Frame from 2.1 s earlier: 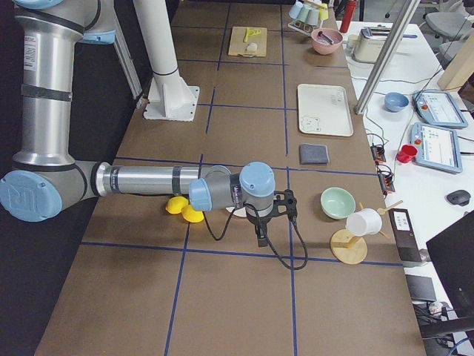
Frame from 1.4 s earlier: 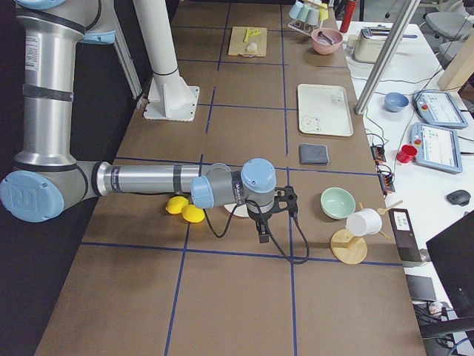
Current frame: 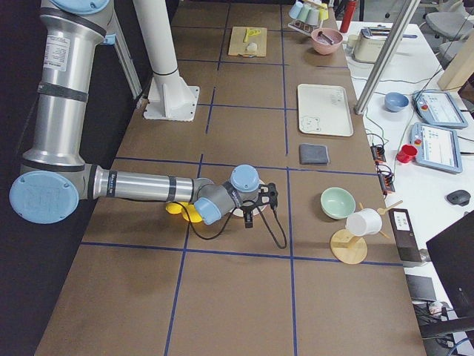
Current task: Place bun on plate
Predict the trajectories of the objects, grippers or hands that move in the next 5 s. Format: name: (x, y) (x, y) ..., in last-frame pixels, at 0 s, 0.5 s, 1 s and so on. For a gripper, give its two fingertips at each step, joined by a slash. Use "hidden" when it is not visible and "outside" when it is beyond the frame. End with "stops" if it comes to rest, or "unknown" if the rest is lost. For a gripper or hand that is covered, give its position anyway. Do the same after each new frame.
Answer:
round cream plate: (244, 198) (244, 198) (244, 198) (245, 192) (247, 182) (267, 141) (267, 120) (264, 111) (261, 103) stops
robot's right gripper: (247, 201)/(249, 222) (243, 204)/(245, 224) (240, 209)/(242, 225) (243, 212)/(244, 218) (252, 199)/(252, 201) (268, 159)/(268, 160) (268, 122)/(268, 122) (262, 111)/(262, 111) (258, 112)/(257, 115) (265, 108)/(263, 122) (279, 123)/(279, 138)

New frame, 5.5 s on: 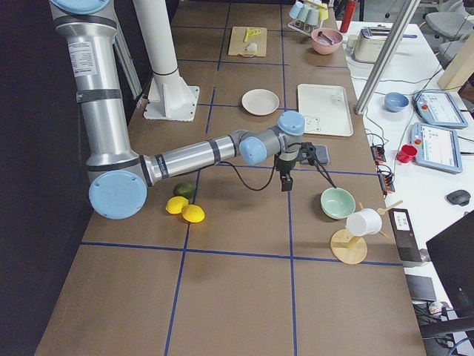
robot's left gripper: outside outside outside outside/(269, 4) (272, 9)/(268, 14) (269, 18)/(267, 24) (263, 31)/(261, 38) (259, 39)/(255, 46) (256, 43)/(253, 50) (254, 47)/(252, 51) (256, 49)/(255, 52)
robot's right gripper: (278, 173)/(284, 191) (264, 210)/(269, 234) (261, 215)/(265, 241) (261, 216)/(264, 241) (258, 217)/(262, 243) (258, 217)/(261, 242) stops

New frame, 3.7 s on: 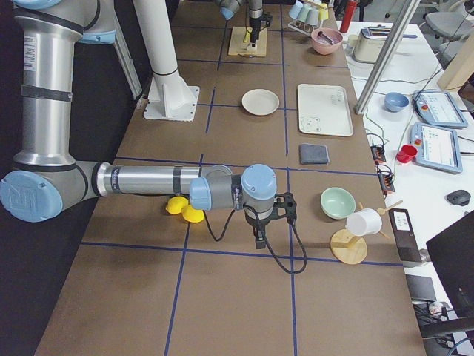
small white bun: (252, 47) (254, 49) (256, 50) (258, 52) (255, 73) (255, 90) (257, 100) stops
robot's left gripper: (257, 41)/(254, 48) (255, 45)/(251, 51) (254, 48)/(252, 51) (260, 52)/(259, 55) (256, 73)/(256, 76) (254, 91)/(254, 95) (258, 99)/(258, 103) (260, 97)/(260, 105) (264, 72)/(262, 82) (276, 25)/(271, 33) outside/(271, 1)

